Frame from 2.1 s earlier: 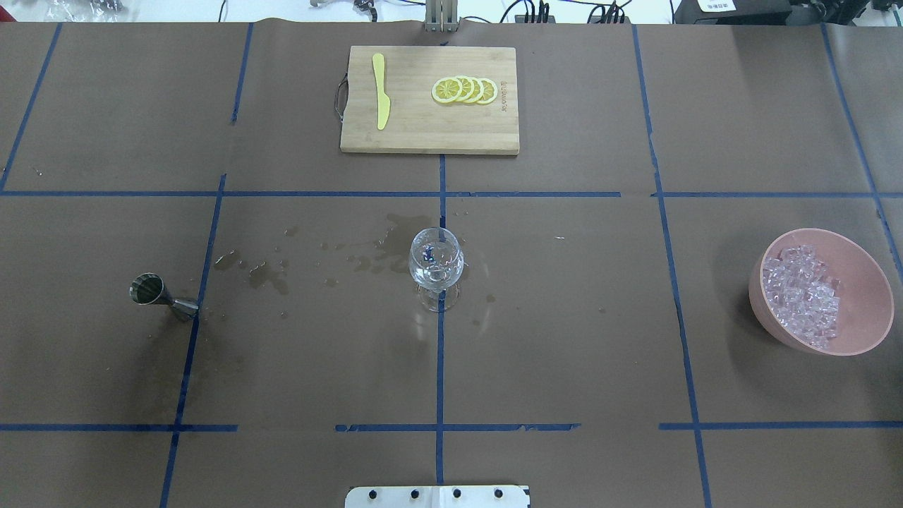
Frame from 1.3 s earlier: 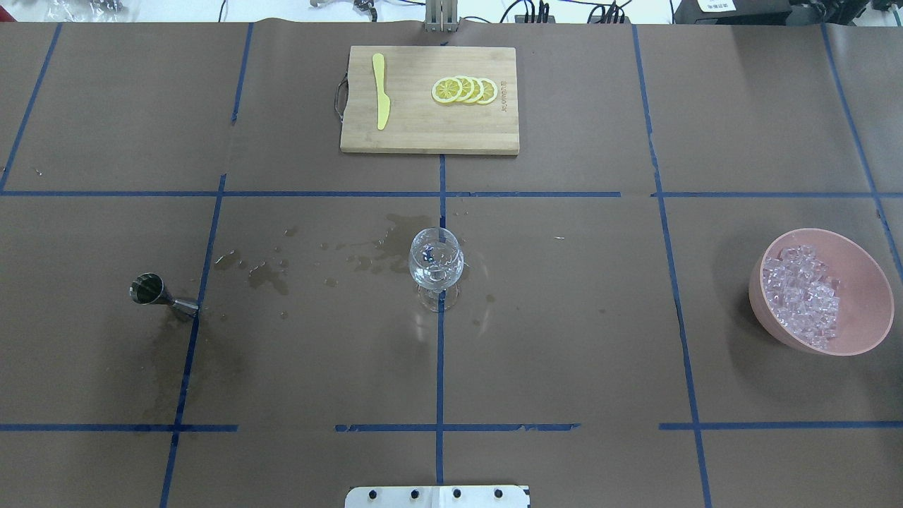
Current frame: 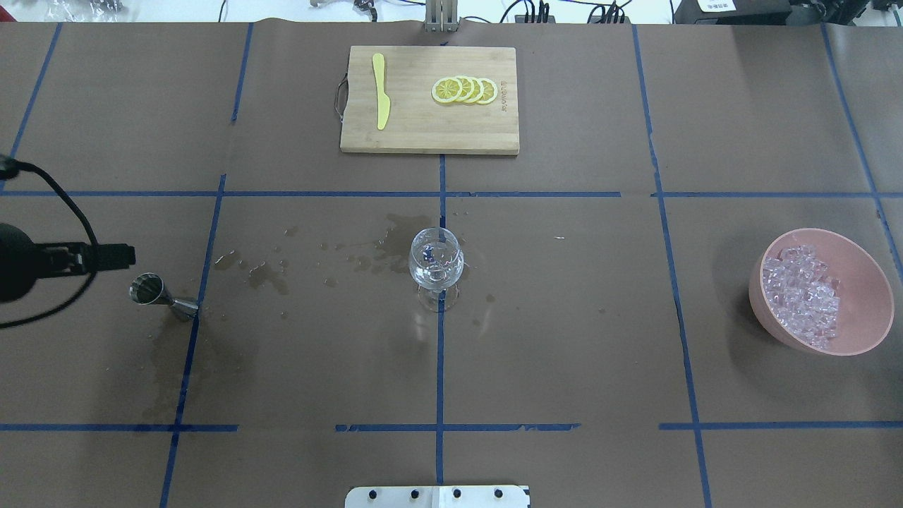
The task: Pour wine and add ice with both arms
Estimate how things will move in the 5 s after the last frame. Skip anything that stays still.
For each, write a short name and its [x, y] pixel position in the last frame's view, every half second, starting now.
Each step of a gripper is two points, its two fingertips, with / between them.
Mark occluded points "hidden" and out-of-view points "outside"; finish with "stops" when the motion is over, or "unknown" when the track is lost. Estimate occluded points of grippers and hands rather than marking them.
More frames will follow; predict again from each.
robot's left gripper: [60, 256]/[130, 254] [120, 332]/[186, 325] [111, 350]/[176, 342] [117, 342]/[180, 336] [152, 333]/[211, 329] [145, 322]/[204, 318] [134, 303]/[193, 296] [144, 293]/[199, 285] [145, 290]/[196, 283] [148, 287]/[189, 281] [151, 288]/[184, 283]
robot's right gripper: outside outside outside [899, 198]/outside [883, 201]/outside stops

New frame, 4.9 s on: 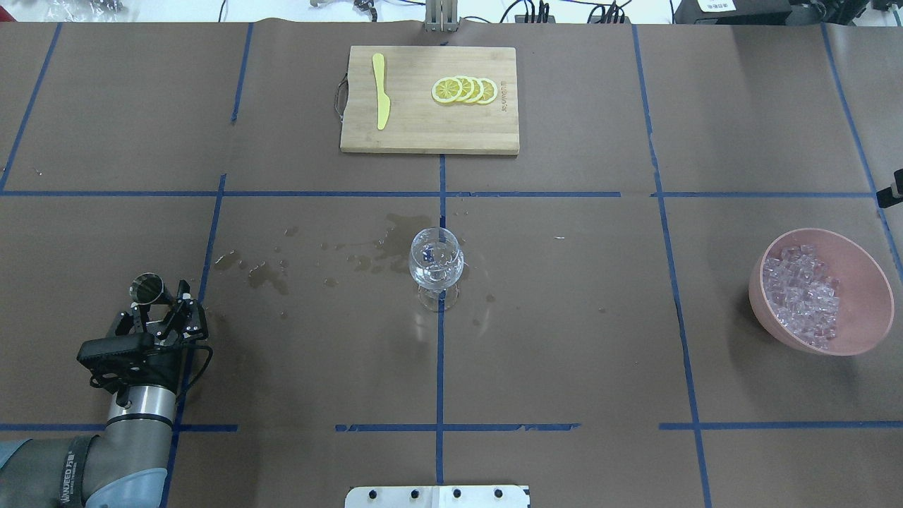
steel jigger: [164, 296] [162, 296] [158, 290] [154, 277] [154, 240] [162, 205] [177, 185] [204, 174] [255, 176] [297, 173] [328, 179]
robot's left gripper: [149, 288]/[186, 282] [160, 285]/[176, 282] [164, 283]/[176, 281] [165, 272]/[177, 270] [159, 229]/[172, 226] [179, 189]/[192, 187] [175, 172]/[190, 171] [203, 159]/[218, 160] [257, 166]/[271, 168] [297, 161]/[311, 165] [325, 168]/[340, 173]

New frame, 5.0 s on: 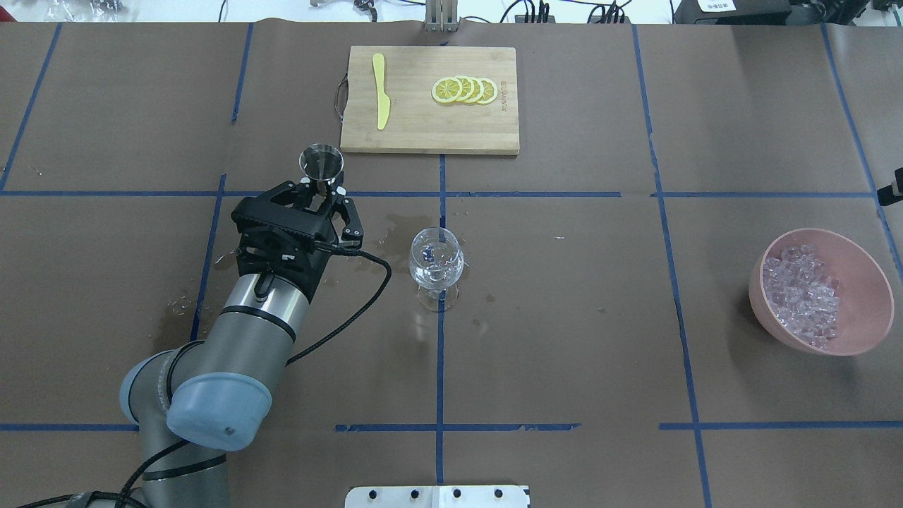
steel jigger: [329, 179] [350, 196] [364, 206] [376, 216] [384, 222] [382, 217] [382, 216] [386, 216] [386, 216] [383, 215] [379, 213]
robot's left gripper: [326, 169]/[340, 173] [348, 186]/[362, 191] [366, 206]/[379, 212] [375, 212]/[388, 218] [381, 213]/[394, 220] [377, 203]/[388, 212] [373, 199]/[384, 207] [376, 194]/[386, 204] [378, 193]/[387, 203] [380, 191]/[387, 201] [377, 186]/[383, 196]

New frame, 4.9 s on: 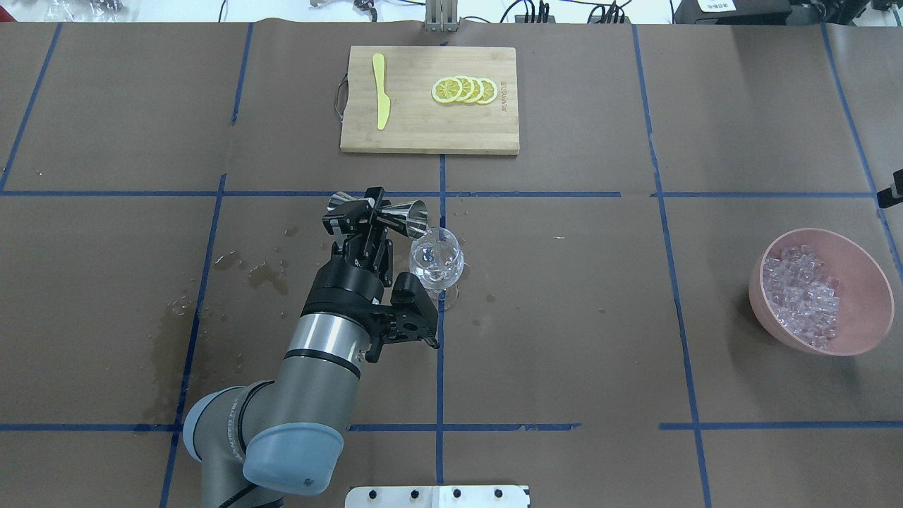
steel jigger: [380, 213] [378, 212] [378, 212] [378, 212] [383, 217] [381, 219] [362, 219] [352, 211] [342, 202] [324, 203] [298, 215]
robot's left gripper: [378, 188]/[384, 198] [377, 185]/[381, 195] [378, 184]/[380, 194] [378, 184]/[380, 195] [382, 192]/[386, 203] [373, 195]/[384, 205] [356, 198]/[370, 205] [354, 194]/[369, 199] [348, 187]/[364, 192] [335, 192]/[350, 195] [311, 206]/[325, 208]
robot's right gripper: [881, 202]/outside [881, 202]/outside [881, 202]/outside [881, 202]/outside [881, 202]/outside [883, 199]/outside [883, 198]/outside [868, 205]/outside [835, 234]/[896, 235] [819, 255]/[879, 253] [808, 269]/[866, 265]

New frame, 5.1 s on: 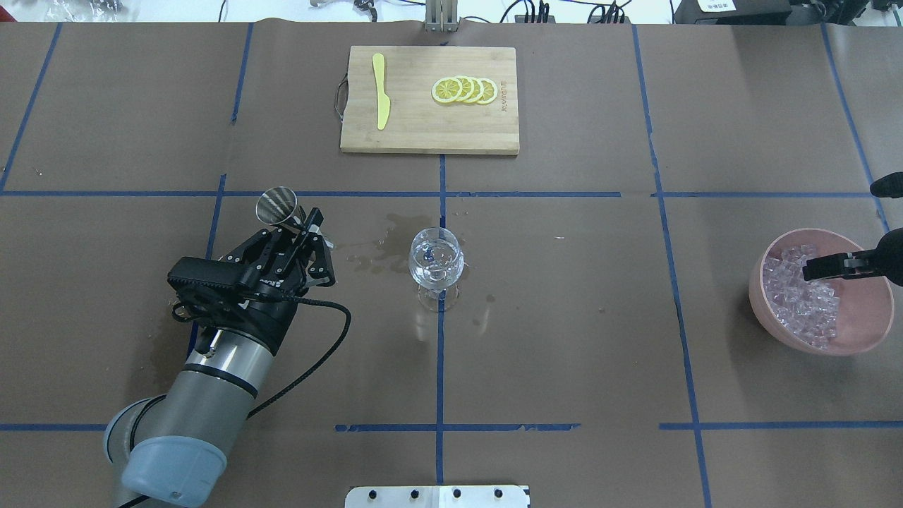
steel jigger: [291, 219] [267, 219] [246, 223] [238, 224] [230, 226] [226, 229] [217, 236] [182, 241] [155, 244] [142, 249] [139, 256]
clear ice cube: [815, 296] [815, 296] [815, 296] [815, 296] [815, 296] [814, 295] [809, 288] [796, 280] [778, 273] [762, 271] [751, 268]
robot's left gripper: [305, 208]/[318, 210] [280, 211]/[293, 213] [261, 214]/[274, 216] [254, 215]/[267, 217] [244, 218]/[257, 220] [239, 221]/[252, 222] [234, 235]/[246, 236] [193, 237]/[206, 237] [168, 234]/[180, 234] [150, 239]/[162, 237] [149, 246]/[161, 244]
robot's right gripper: [806, 273]/[863, 270] [803, 287]/[857, 284] [802, 291]/[848, 288] [803, 294]/[844, 291] [809, 295]/[832, 294] [811, 292]/[824, 291] [806, 285]/[819, 284] [793, 278]/[806, 278] [771, 269]/[783, 269] [756, 266]/[768, 266] [740, 265]/[752, 266]

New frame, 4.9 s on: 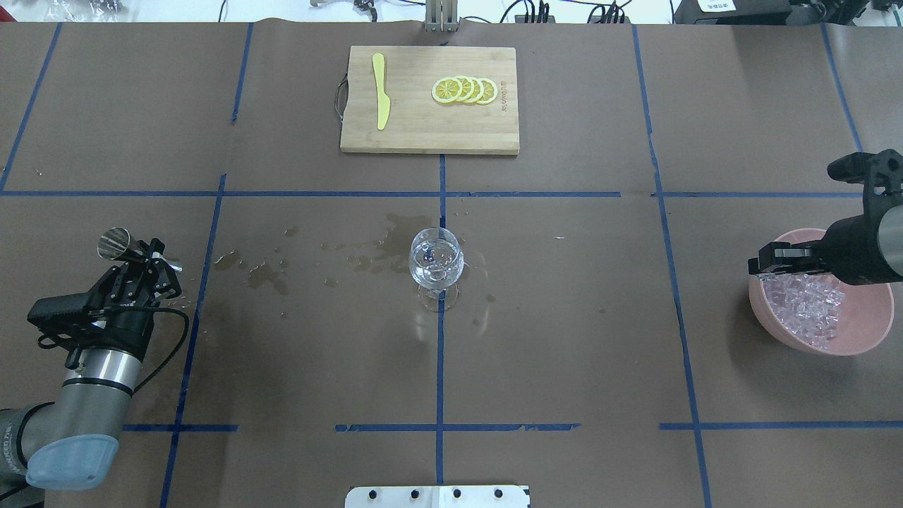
steel jigger: [137, 253] [146, 265] [153, 275] [154, 280] [154, 281] [157, 285] stops
clear ice cube: [758, 271] [731, 261] [712, 249] [709, 234] [701, 227] [691, 221] [673, 216] [656, 213] [644, 211] [611, 199] [579, 188]
robot's left gripper: [147, 243]/[159, 241] [159, 259]/[171, 258] [163, 265]/[174, 264] [162, 269]/[173, 268] [161, 270]/[172, 269] [157, 270]/[176, 269] [153, 270]/[178, 268] [144, 281]/[198, 278] [133, 293]/[189, 292] [142, 321]/[200, 323] [136, 357]/[196, 361]
robot's right gripper: [748, 266]/[760, 267] [715, 256]/[727, 257] [700, 241]/[712, 243] [696, 225]/[708, 227] [687, 217]/[699, 219] [679, 211]/[690, 214] [666, 205]/[677, 208] [642, 201]/[653, 204] [632, 200]/[643, 204] [606, 194]/[617, 198] [565, 177]/[577, 181]

